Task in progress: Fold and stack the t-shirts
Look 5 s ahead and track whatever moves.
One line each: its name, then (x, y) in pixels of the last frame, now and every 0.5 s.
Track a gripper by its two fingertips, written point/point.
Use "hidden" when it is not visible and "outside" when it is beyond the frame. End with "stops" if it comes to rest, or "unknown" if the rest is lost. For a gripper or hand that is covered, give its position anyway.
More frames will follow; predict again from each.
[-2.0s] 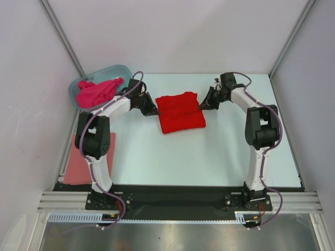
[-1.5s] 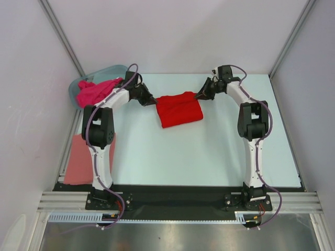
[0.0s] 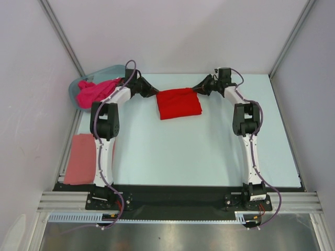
robot's left gripper: (158, 92)/(158, 92) (150, 77)/(154, 73) (176, 92)/(178, 91) (176, 100)/(177, 99) (170, 92)/(171, 90) (163, 87)/(165, 85) (172, 84)/(174, 83) (170, 108)/(170, 108) (169, 102)/(170, 101) (171, 102)/(171, 102) (167, 98)/(168, 97)
robot's right gripper: (193, 90)/(193, 90) (197, 76)/(200, 82) (178, 91)/(179, 91) (182, 92)/(182, 92) (188, 86)/(189, 87) (194, 82)/(195, 83) (198, 74)/(199, 76) (185, 106)/(185, 106) (186, 94)/(186, 94) (178, 110)/(178, 110) (194, 98)/(194, 98)

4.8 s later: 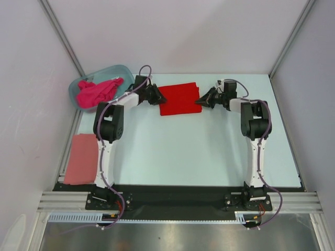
red t-shirt: (180, 99) (179, 99) (177, 98) (176, 98) (176, 98) (176, 98) (176, 98) (176, 98) (178, 101) (183, 108) (190, 123)
robot's left gripper: (165, 102)/(167, 101) (173, 106)/(174, 105) (173, 110)/(174, 109) (168, 96)/(169, 95) (159, 94)/(160, 92) (157, 92)/(160, 90) (159, 78)/(161, 76) (153, 108)/(156, 106) (149, 120)/(152, 119) (149, 117)/(153, 115) (161, 118)/(164, 116)
robot's right gripper: (195, 103)/(195, 103) (184, 98)/(184, 98) (186, 88)/(186, 88) (200, 87)/(201, 88) (200, 85)/(203, 89) (187, 99)/(193, 100) (181, 102)/(191, 99) (196, 104)/(205, 112) (195, 100)/(199, 105) (202, 119)/(202, 119) (212, 135)/(212, 135)

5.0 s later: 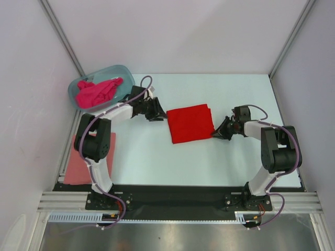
robot's left gripper: (163, 119)/(167, 117) (167, 113)/(171, 110) (165, 117)/(170, 114) (168, 114)/(169, 114) (167, 113)/(167, 113) (164, 111)/(169, 108) (151, 114)/(158, 111) (137, 133)/(143, 130) (135, 143)/(140, 139) (131, 143)/(138, 138) (142, 144)/(149, 133)
robot's right gripper: (212, 136)/(212, 136) (213, 136)/(213, 136) (213, 136)/(213, 136) (213, 136)/(213, 136) (214, 137)/(214, 137) (213, 133)/(218, 137) (201, 127)/(216, 126) (179, 146)/(182, 139) (179, 151)/(180, 142) (179, 140)/(179, 137) (180, 134)/(180, 134)

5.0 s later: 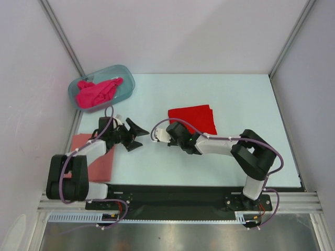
red t-shirt: (192, 124) (192, 124) (191, 123) (190, 123) (178, 125) (156, 128) (129, 123) (107, 115) (100, 118) (101, 113) (101, 119)
robot's left gripper: (142, 144)/(149, 133) (166, 131)/(170, 118) (175, 128)/(180, 115) (178, 121)/(178, 121) (168, 112)/(168, 112) (145, 116)/(145, 116) (119, 110)/(119, 110) (100, 102)/(100, 102) (93, 104)/(93, 104) (93, 99)/(93, 99) (92, 107)/(92, 107)
robot's right gripper: (180, 134)/(180, 134) (183, 130)/(183, 130) (183, 126)/(183, 126) (184, 127)/(184, 127) (191, 131)/(201, 122) (190, 150)/(203, 141) (189, 156)/(201, 147) (188, 158)/(200, 148) (188, 156)/(200, 147) stops

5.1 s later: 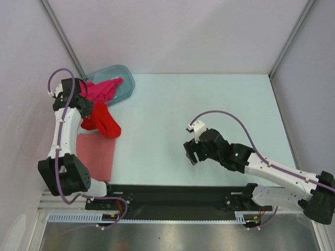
red t-shirt: (102, 121) (97, 124) (94, 127) (92, 128) (92, 133) (91, 143) (90, 153) (90, 156) stops
robot's left gripper: (90, 110)/(90, 110) (83, 115)/(83, 115) (77, 118)/(77, 118) (74, 118)/(74, 118) (74, 126)/(74, 126) (70, 159)/(72, 157) (77, 169)/(82, 156) (99, 142)/(99, 142) (111, 147)/(111, 146) (117, 131)/(126, 124) (154, 161)/(161, 163)
robot's right gripper: (187, 154)/(199, 145) (187, 155)/(198, 146) (186, 156)/(197, 147) (186, 157)/(197, 148) (186, 157)/(197, 148) (181, 160)/(192, 150) (178, 161)/(189, 151) (178, 159)/(189, 150) (181, 157)/(192, 148) (184, 149)/(197, 147) (204, 150)/(207, 158)

